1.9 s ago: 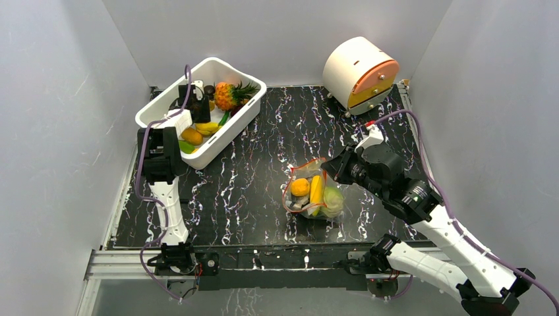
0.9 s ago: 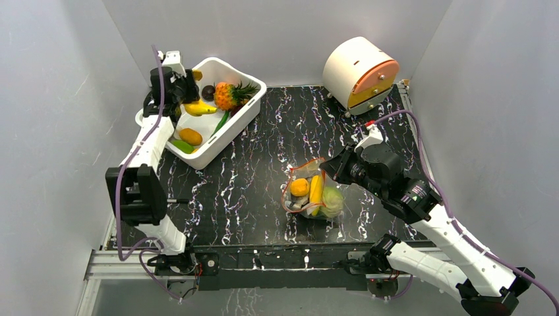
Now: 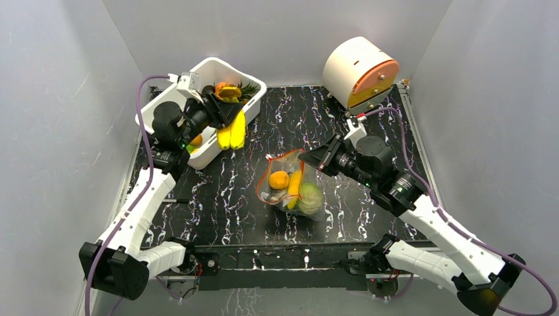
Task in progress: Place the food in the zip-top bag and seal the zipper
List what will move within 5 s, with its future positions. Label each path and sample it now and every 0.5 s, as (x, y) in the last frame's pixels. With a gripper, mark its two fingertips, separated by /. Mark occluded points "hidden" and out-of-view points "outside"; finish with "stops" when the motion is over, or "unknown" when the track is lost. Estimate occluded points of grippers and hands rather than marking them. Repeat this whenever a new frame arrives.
yellow banana bunch: (231, 127) (243, 148) (255, 169) (256, 179) (256, 186) (256, 190) (257, 192) (261, 202) (267, 219) (256, 235) (246, 244)
clear zip-top bag with orange zipper: (291, 184) (286, 185) (281, 186) (281, 186) (281, 185) (281, 185) (280, 185) (279, 184) (277, 183) (280, 181) (282, 179)
round orange fruit: (279, 180) (273, 181) (267, 181) (266, 182) (266, 183) (266, 183) (266, 181) (265, 179) (265, 175) (268, 173) (270, 172)
single long yellow fruit: (294, 189) (288, 188) (281, 188) (279, 188) (279, 189) (279, 189) (278, 187) (278, 185) (280, 184) stops
green cabbage: (308, 198) (302, 197) (295, 197) stops
robot's left gripper: (233, 103)/(241, 104) (261, 130)/(267, 134) (269, 145)/(275, 150) (269, 164)/(275, 168) (266, 178)/(272, 181) (263, 180)/(270, 183) (259, 177)/(269, 181) (261, 171)/(270, 174) (257, 162)/(270, 167) (240, 180)/(255, 182) (230, 214)/(246, 214)
robot's right gripper: (300, 156)/(300, 156) (292, 164)/(292, 164) (291, 162)/(291, 162) (292, 161)/(292, 161) (287, 157)/(287, 157) (284, 158)/(284, 158) (283, 158)/(283, 158) (283, 160)/(283, 160) (284, 160)/(284, 160) (290, 160)/(290, 160) (299, 153)/(299, 153)

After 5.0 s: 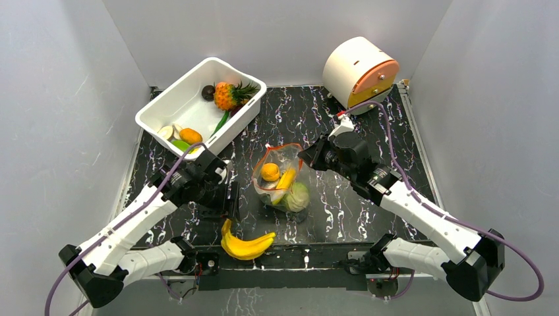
yellow banana bunch: (245, 244) (246, 245) (247, 246) (248, 245) (249, 237) (250, 206) (255, 179) (262, 167) (267, 161) (267, 163) (265, 158)
robot's left gripper: (223, 221)/(240, 221) (220, 235)/(235, 234) (225, 230)/(236, 230) (225, 228)/(234, 228) (229, 226)/(229, 226) (226, 189)/(227, 189) (232, 152)/(232, 152) (248, 138)/(248, 139) (252, 136)/(253, 137) (253, 138)/(253, 138) (250, 133)/(251, 133)
robot's right gripper: (300, 153)/(300, 153) (304, 153)/(304, 153) (304, 153)/(304, 153) (303, 154)/(303, 154) (303, 155)/(303, 155) (302, 164)/(302, 164) (298, 164)/(298, 164) (294, 164)/(294, 164) (290, 161)/(290, 161) (287, 156)/(287, 156) (284, 149)/(284, 149)

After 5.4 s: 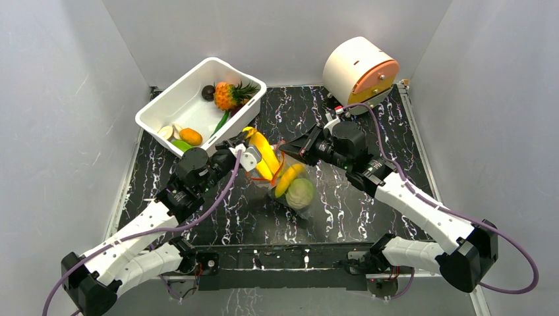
yellow banana bunch: (264, 154) (261, 149) (263, 152) (271, 170) (277, 182) (272, 181) (270, 177) (278, 178) (289, 177) (296, 176) (296, 176)
clear zip-top bag with orange zipper: (285, 180) (281, 177) (279, 181) (278, 186) (283, 195) (277, 185) (269, 172) (276, 169) (285, 168) (292, 168) (292, 168)
round orange fruit: (273, 178) (272, 176) (273, 179) (272, 183) (275, 190) (267, 184) (258, 174) (262, 168) (272, 161) (279, 155) (280, 154)
single long yellow fruit: (287, 179) (283, 174) (282, 177) (284, 184) (294, 192) (282, 180) (269, 166) (275, 166) (284, 165) (290, 164) (291, 163)
green cabbage: (300, 193) (291, 189) (283, 197) (285, 203) (294, 213) (285, 200) (274, 182) hidden hidden hidden hidden
robot's left gripper: (250, 134)/(251, 135) (244, 128)/(245, 128) (250, 132)/(251, 133) (257, 152)/(257, 153) (263, 161)/(264, 162) (257, 154)/(268, 167) (251, 163)/(260, 168) (254, 162)/(257, 164) (268, 140)/(268, 140) (278, 153)/(278, 153) (278, 149)/(278, 149)
robot's right gripper: (280, 147)/(280, 147) (276, 144)/(276, 144) (270, 138)/(270, 138) (266, 142)/(266, 142) (265, 154)/(265, 154) (280, 158)/(280, 158) (289, 160)/(289, 160) (289, 161)/(289, 161) (303, 136)/(303, 136) (313, 145)/(317, 147) (313, 149)/(318, 149)

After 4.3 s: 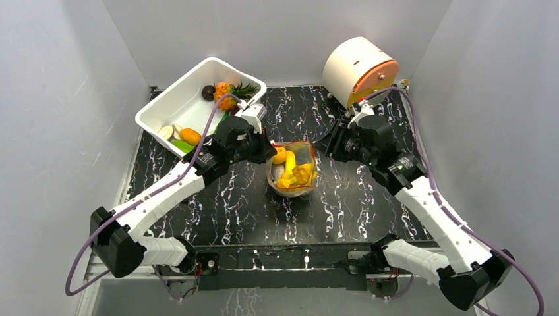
yellow banana bunch: (296, 176) (296, 176) (296, 176) (298, 176) (300, 176) (302, 170) (302, 168) (302, 167) (298, 169) stops
robot's right gripper: (314, 145)/(320, 147) (312, 157)/(317, 156) (308, 173)/(313, 174) (301, 169)/(304, 169) (299, 161)/(299, 161) (298, 150)/(299, 151) (293, 150)/(294, 150) (294, 148)/(298, 149) (299, 161)/(300, 161) (286, 164)/(287, 164) (290, 161)/(292, 162)

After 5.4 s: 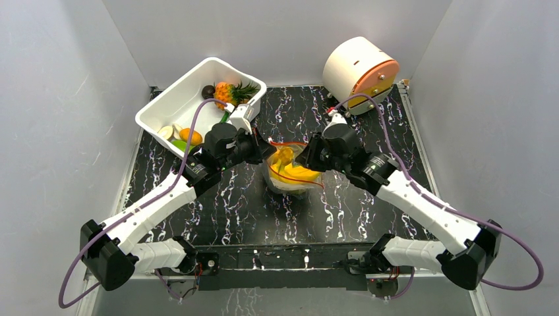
yellow banana bunch: (294, 169) (294, 169) (293, 169) (292, 169) (291, 169) (291, 170) (284, 172) (283, 174) (282, 176) (286, 180) (294, 185)
clear zip-top bag with orange zipper: (293, 168) (293, 168) (293, 169) (292, 169) (292, 169) (291, 169) (283, 168) (280, 169) (280, 171) (284, 175) (293, 181)
round orange fruit: (279, 159) (278, 160) (278, 161) (277, 162) (277, 162) (275, 163) (265, 169) (262, 172) (263, 176) (268, 179) (277, 182)
single long yellow fruit: (291, 165) (290, 165) (289, 165) (288, 164) (287, 164) (287, 165) (278, 170) (275, 174) (275, 177) (280, 181) (290, 187)
green cabbage: (298, 174) (298, 174) (298, 174) (298, 174) (298, 174) hidden (291, 181) (291, 182) (291, 184) (296, 190) (305, 200)
robot's left gripper: (277, 149)/(277, 149) (276, 150)/(276, 150) (278, 152)/(278, 152) (275, 151)/(275, 151) (274, 150)/(274, 150) (273, 149)/(273, 149) (265, 147)/(274, 153) (260, 164)/(266, 178) (265, 167)/(267, 171) (275, 170)/(275, 170) (280, 165)/(283, 174)
robot's right gripper: (297, 159)/(299, 159) (287, 158)/(289, 158) (283, 163)/(285, 163) (288, 156)/(298, 154) (279, 164)/(287, 156) (263, 177)/(269, 171) (284, 177)/(284, 177) (288, 181)/(288, 181) (289, 183)/(289, 183) (295, 185)/(295, 185) (300, 188)/(300, 188)

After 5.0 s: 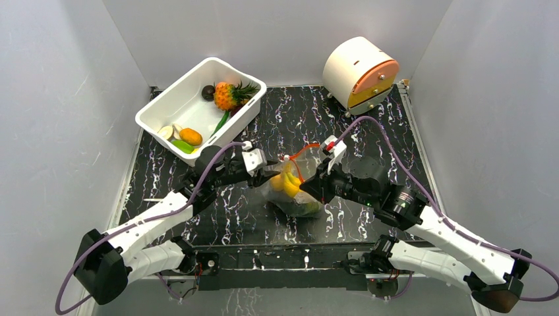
yellow banana bunch: (294, 185) (295, 189) (295, 192) (298, 192) (300, 192) (302, 192) (302, 193) (302, 194) (301, 194) (300, 196) (299, 199)
clear zip-top bag with orange zipper: (293, 182) (294, 185) (294, 188) (296, 190) (297, 192) (298, 194) (298, 195) (298, 196) (296, 196) stops
round orange fruit: (277, 182) (276, 185) (276, 187) (276, 187) (277, 188) (277, 189) (276, 189) (276, 189) (274, 191) (272, 192) (270, 194)
single long yellow fruit: (290, 187) (289, 190) (288, 192) (290, 194) (291, 195) (292, 196) (291, 197) (291, 198) stops
robot's left gripper: (279, 165)/(281, 172) (282, 164)/(285, 175) (285, 168)/(285, 169) (284, 174)/(284, 174) (282, 174)/(282, 174) (282, 174)/(282, 174) (282, 174)/(282, 174) (282, 175)/(282, 175) stops
robot's right gripper: (300, 186)/(300, 186) (299, 190)/(299, 190) (298, 191)/(298, 191) (295, 182)/(299, 178) (280, 172)/(285, 165) (272, 170)/(275, 165) (273, 170)/(275, 166) (274, 169)/(275, 168) (279, 171)/(279, 171) (283, 172)/(283, 172) (286, 173)/(286, 173)

